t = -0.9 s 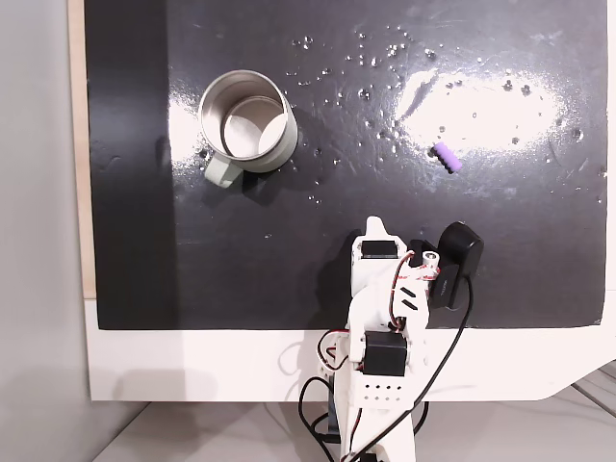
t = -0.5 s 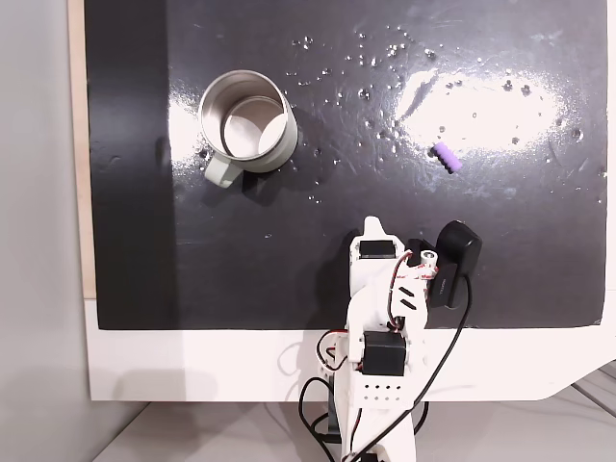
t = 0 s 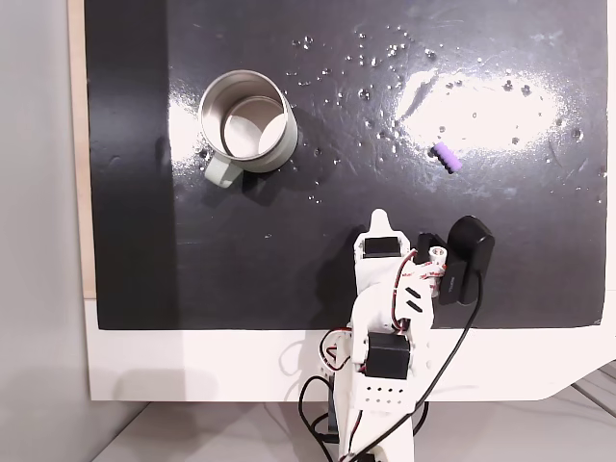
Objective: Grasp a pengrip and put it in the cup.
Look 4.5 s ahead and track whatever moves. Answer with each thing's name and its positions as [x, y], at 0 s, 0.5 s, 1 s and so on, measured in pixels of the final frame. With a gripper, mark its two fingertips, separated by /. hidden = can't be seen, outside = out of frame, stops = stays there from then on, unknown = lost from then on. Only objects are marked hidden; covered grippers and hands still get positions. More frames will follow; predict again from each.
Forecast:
gripper: [386, 221]/[386, 221] [415, 201]/[415, 201] [429, 180]/[438, 167] [440, 183]/[467, 154] [438, 184]/[463, 158] [443, 176]/[454, 165] [439, 167]/[439, 167] [408, 144]/[408, 144] [302, 112]/[302, 112] [264, 117]/[264, 117]

